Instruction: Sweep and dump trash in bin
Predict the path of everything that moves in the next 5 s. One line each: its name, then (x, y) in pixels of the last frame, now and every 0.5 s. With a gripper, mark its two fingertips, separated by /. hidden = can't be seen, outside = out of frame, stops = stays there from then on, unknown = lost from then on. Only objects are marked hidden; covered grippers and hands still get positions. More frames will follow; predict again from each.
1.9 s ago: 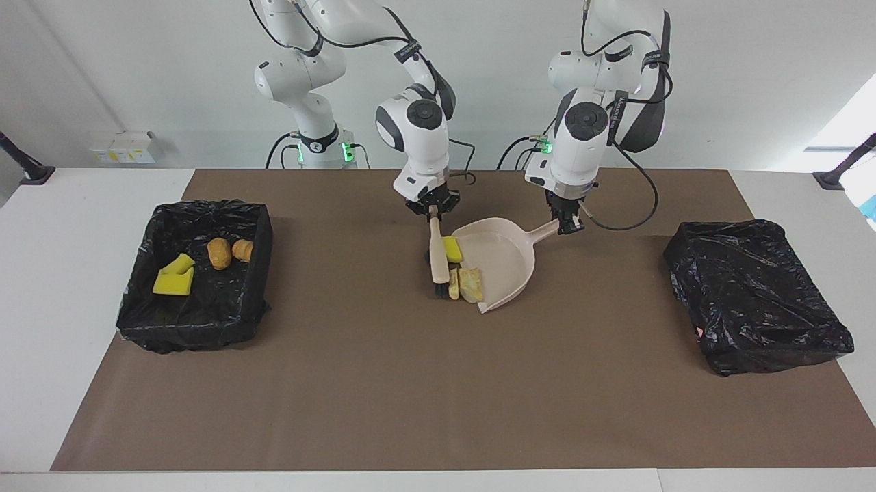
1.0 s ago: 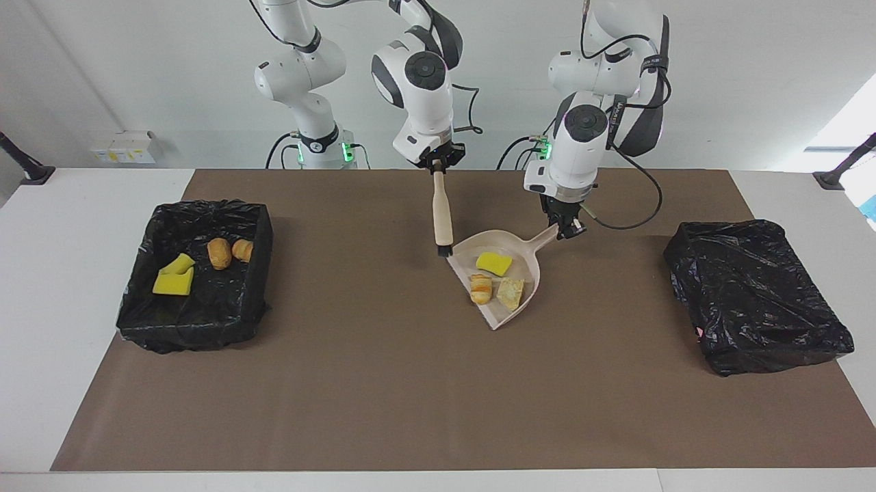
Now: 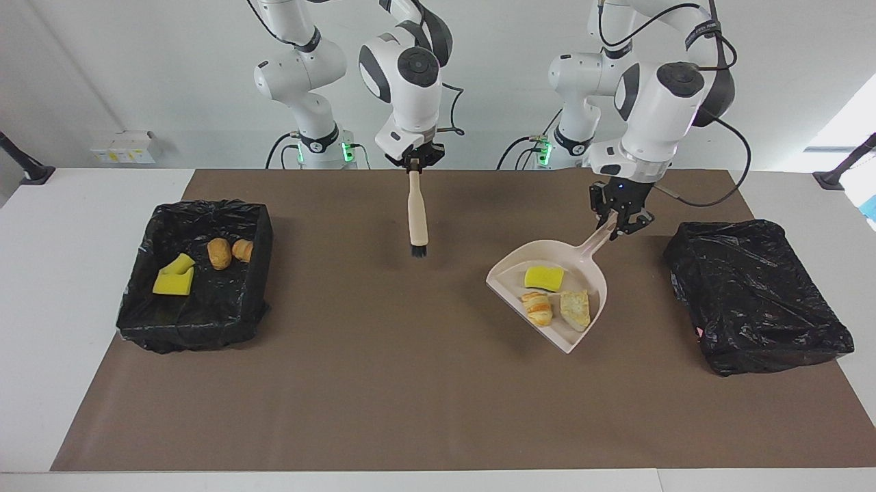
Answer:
beige hand brush: (416, 210) (423, 196) (423, 194) (424, 193) (427, 194) (449, 193) (463, 202) (468, 207) stops
beige dustpan: (552, 287) (618, 268) (728, 241) (785, 228) (775, 223) (772, 221) (773, 219) (767, 222) (733, 234) (644, 264) (535, 305)
yellow sponge: (543, 279) (607, 257) (715, 230) (768, 220) (760, 216) (757, 216) (740, 228) hidden hidden (728, 243) (728, 243)
small croissant: (537, 309) (602, 288) (717, 264) (778, 254) (763, 250) (747, 259) (732, 273) (726, 281) hidden (727, 282) (727, 282)
pale bread chunk: (575, 309) (646, 291) (761, 264) (822, 250) (808, 246) (798, 248) (764, 278) (739, 302) stops
robot's left gripper: (602, 230)/(614, 238) (677, 205)/(691, 214) (768, 170)/(783, 179) (814, 158)/(830, 165) (818, 151)/(834, 158) (830, 147)/(847, 155) (845, 137)/(863, 145) (856, 134)/(875, 142) (788, 151)/(807, 158) (669, 174)/(687, 178) (534, 230)/(549, 233)
robot's right gripper: (409, 171)/(419, 171) (411, 156)/(421, 156) (410, 155)/(420, 154) (411, 154)/(421, 154) (414, 155)/(423, 155) (451, 161)/(460, 161) (460, 177)/(472, 177) (435, 164)/(470, 162) (371, 184)/(410, 178) (285, 210)/(327, 196) (225, 206)/(273, 196)

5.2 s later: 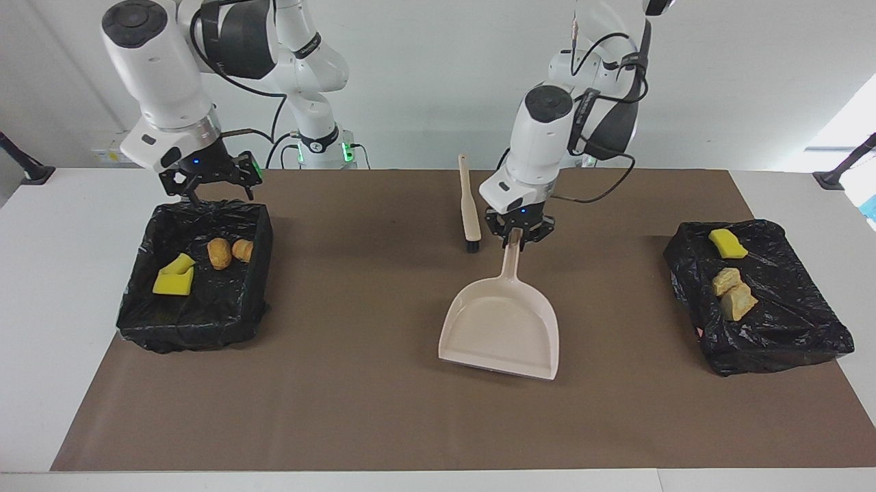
beige dustpan: (501, 318) (487, 328) (473, 325) stops
robot's left gripper: (503, 247)/(517, 250) (482, 257)/(496, 259) (473, 258)/(486, 260) (474, 251)/(507, 254) (538, 236)/(578, 234) (593, 221)/(636, 227) (647, 198)/(693, 201) (680, 145)/(731, 148) (680, 142)/(731, 147) (674, 146)/(724, 152) (671, 146)/(721, 153)
robot's right gripper: (195, 204)/(246, 197) (182, 193)/(231, 196) (169, 186)/(218, 190) (174, 179)/(223, 182) stops

